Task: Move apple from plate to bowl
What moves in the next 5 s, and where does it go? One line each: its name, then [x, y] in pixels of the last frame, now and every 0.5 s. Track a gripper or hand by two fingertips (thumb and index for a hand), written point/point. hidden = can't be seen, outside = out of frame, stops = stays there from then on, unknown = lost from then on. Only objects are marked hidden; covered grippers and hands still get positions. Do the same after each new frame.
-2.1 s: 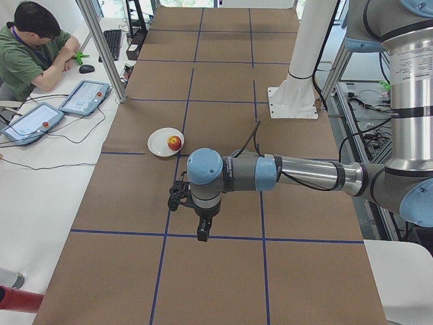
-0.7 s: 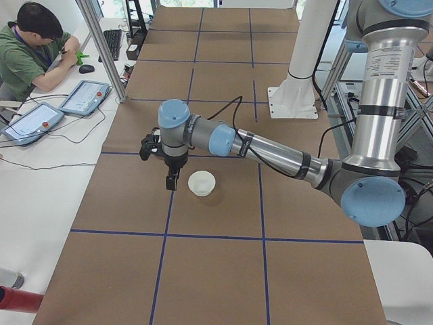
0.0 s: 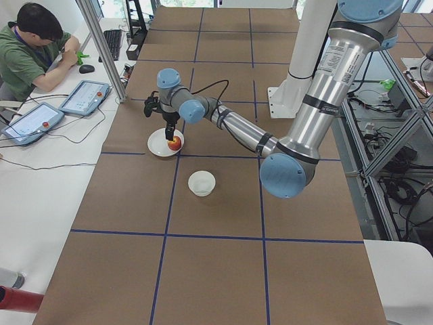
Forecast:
red and yellow apple: [175, 143] [175, 143] [175, 143] [175, 143] [175, 142] [176, 141] [177, 139] [180, 144] [191, 171] [195, 178] [198, 180]
robot's left gripper: [171, 141]/[175, 125] [168, 145]/[172, 131] [169, 151]/[173, 137] [170, 151]/[174, 138] [172, 150]/[175, 137] [175, 149]/[178, 138] [168, 139]/[171, 127] [180, 153]/[184, 141] [191, 181]/[195, 168] [193, 188]/[195, 175] [197, 187]/[198, 174]

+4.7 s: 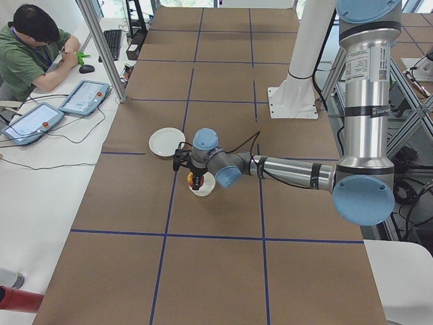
hand on the left: [66, 50]/[64, 56] [66, 50]/[64, 56] [66, 52]/[63, 58] [63, 58]/[59, 64] stops
robot's left gripper: [194, 188]/[196, 174] [198, 187]/[200, 174] [200, 188]/[201, 175] [200, 189]/[202, 175] [201, 186]/[203, 169] [189, 199]/[195, 181] [186, 232]/[195, 211] [197, 243]/[205, 219] [197, 236]/[205, 211] [194, 232]/[202, 208] [194, 232]/[202, 208]

